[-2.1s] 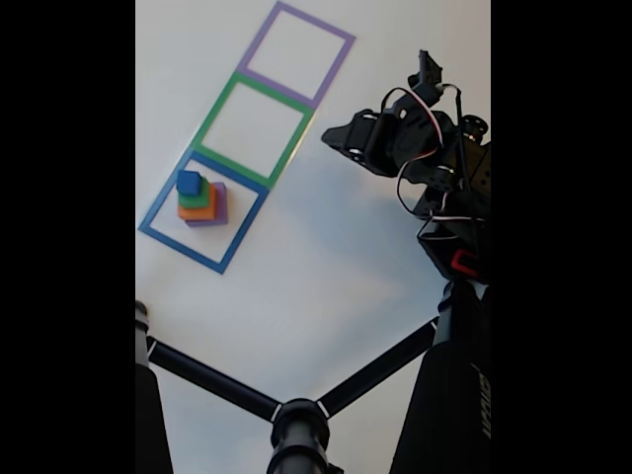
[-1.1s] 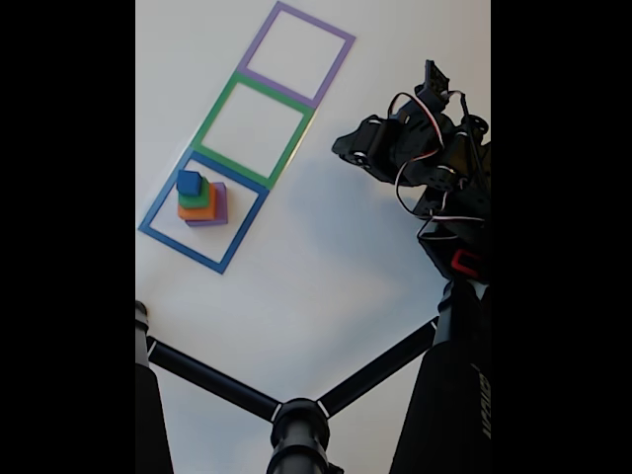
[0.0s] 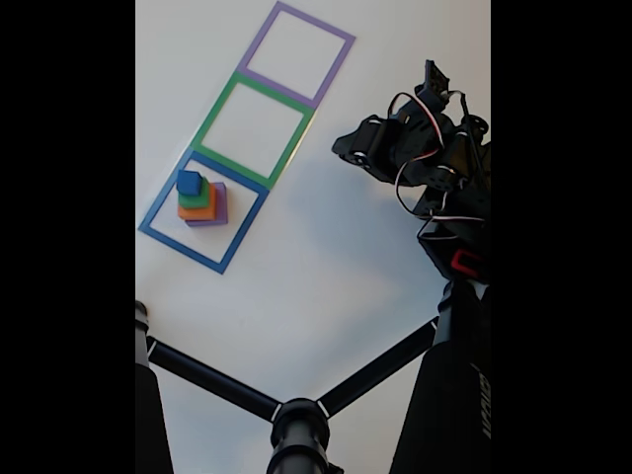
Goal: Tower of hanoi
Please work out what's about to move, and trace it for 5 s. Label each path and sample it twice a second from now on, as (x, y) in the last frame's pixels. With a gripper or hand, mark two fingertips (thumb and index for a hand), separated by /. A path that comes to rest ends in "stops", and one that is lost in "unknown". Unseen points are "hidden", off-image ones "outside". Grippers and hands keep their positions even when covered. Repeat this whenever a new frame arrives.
small blue cube: (190, 183) (190, 183) (190, 183) (190, 183) (190, 183) (191, 182) (196, 181) (195, 185) (197, 188) (196, 185) (190, 153)
green cube: (194, 193) (194, 193) (194, 193) (194, 193) (194, 193) (195, 192) (199, 191) (198, 195) (199, 196) (198, 189) (191, 159)
orange block: (197, 201) (197, 201) (197, 201) (197, 201) (197, 201) (198, 201) (202, 199) (202, 200) (202, 200) (201, 195) (194, 165)
large purple block: (206, 204) (206, 204) (206, 204) (206, 204) (206, 204) (206, 204) (206, 204) (206, 204) (206, 204) (205, 199) (196, 171)
human hand: outside outside outside outside (258, 144)/(179, 131) (226, 197)/(165, 200) (227, 198)/(167, 203) (216, 190)/(179, 197) (218, 185)/(181, 193) (236, 190)/(172, 192) (223, 172)/(171, 168)

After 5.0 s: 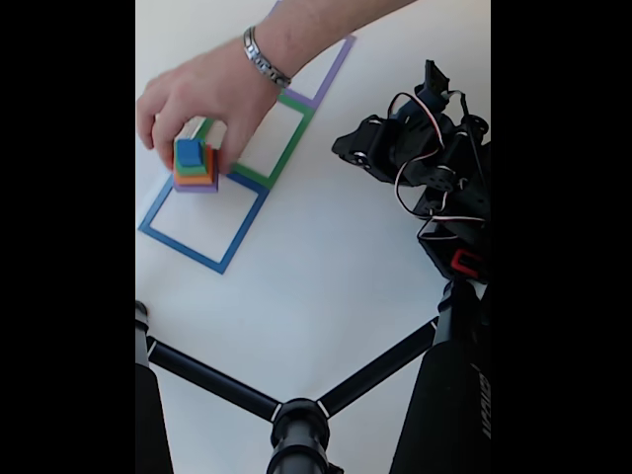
small blue cube: (190, 153) (279, 38) (302, 20) (304, 25) stops
green cube: (191, 159) (279, 48) (301, 30) stops
orange block: (194, 165) (279, 58) (301, 41) stops
large purple block: (196, 171) (279, 68) (300, 52) stops
black robot gripper: (335, 146)/(333, 150) (335, 146)/(333, 150) (335, 146)/(333, 150) (335, 146)/(333, 150) (335, 146)/(333, 150) (335, 146)/(333, 150) (335, 146)/(333, 150) (335, 146)/(333, 150) (330, 123)/(328, 127) (323, 58)/(319, 65) (326, 21)/(319, 32)
human hand: (223, 172)/(171, 168) (305, 72)/(259, 54) (337, 40)/(292, 20) (358, 16)/(311, 0) outside outside outside outside outside outside outside

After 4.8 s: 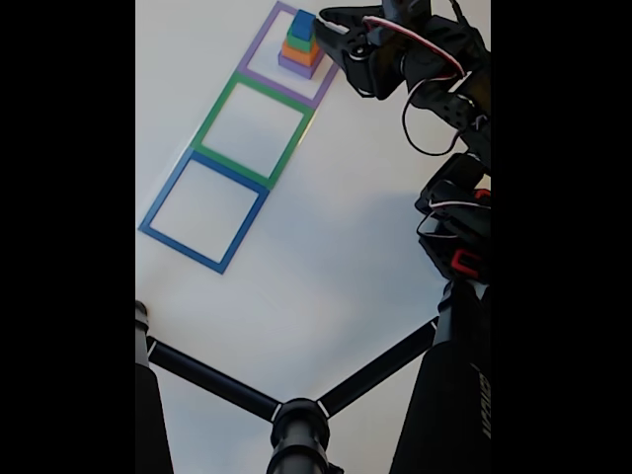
black robot gripper: (321, 13)/(314, 23) (339, 26)/(327, 40) (379, 10)/(343, 38) (372, 8)/(332, 34) (351, 0)/(311, 22) (341, 1)/(299, 28) (332, 2)/(287, 35) (322, 5)/(278, 40) (311, 9)/(270, 45) (309, 13)/(282, 34) (307, 14)/(286, 28)

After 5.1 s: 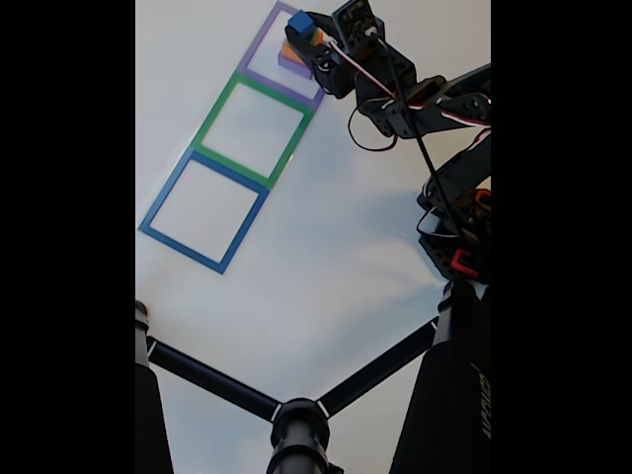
small blue cube: (301, 25) (290, 12) hidden (331, 26) (294, 68) (264, 100) (269, 115) (266, 122) stops
black robot gripper: (307, 14)/(286, 28) (297, 0)/(275, 17) (317, 0)/(300, 2) (329, 6)/(309, 29) (300, 52)/(281, 81) (267, 86)/(251, 109) (270, 102)/(257, 122) (267, 109)/(253, 132) (280, 95)/(266, 115) (303, 64)/(292, 80) (362, 36)/(353, 48)

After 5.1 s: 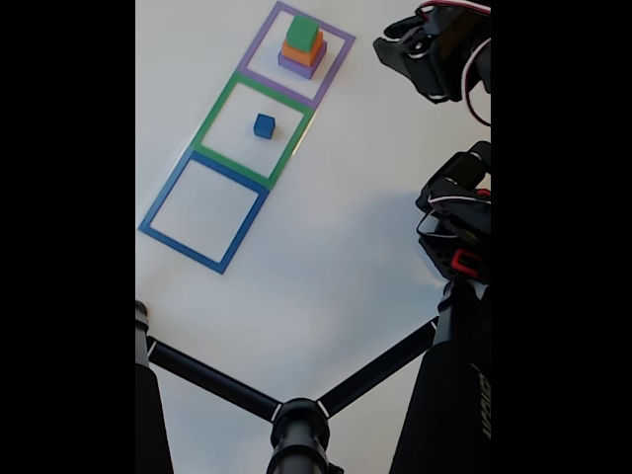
black robot gripper: (385, 31)/(375, 42) (420, 29)/(398, 47) (369, 18)/(315, 58) (344, 7)/(286, 54) (334, 11)/(279, 59) (325, 13)/(272, 62) (315, 12)/(264, 62) (308, 14)/(260, 64) (310, 20)/(268, 59) (311, 20)/(281, 44) (306, 19)/(280, 39)

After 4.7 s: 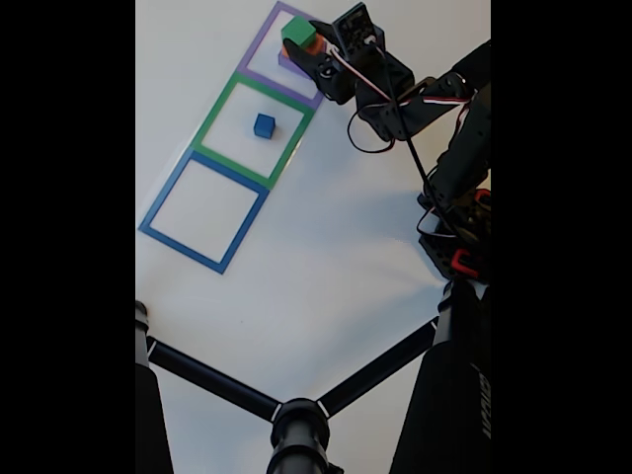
green cube: (298, 34) (291, 30) (297, 7) (327, 56) (317, 111) (258, 157) (211, 179) (210, 190) (219, 201) stops
black robot gripper: (310, 22)/(284, 40) (303, 18)/(276, 38) (308, 0)/(285, 20) (334, 33)/(311, 75) (319, 86)/(306, 134) (259, 136)/(251, 175) (211, 160)/(204, 195) (209, 173)/(203, 206) (218, 185)/(213, 216) (219, 189)/(215, 236) (258, 145)/(252, 177)

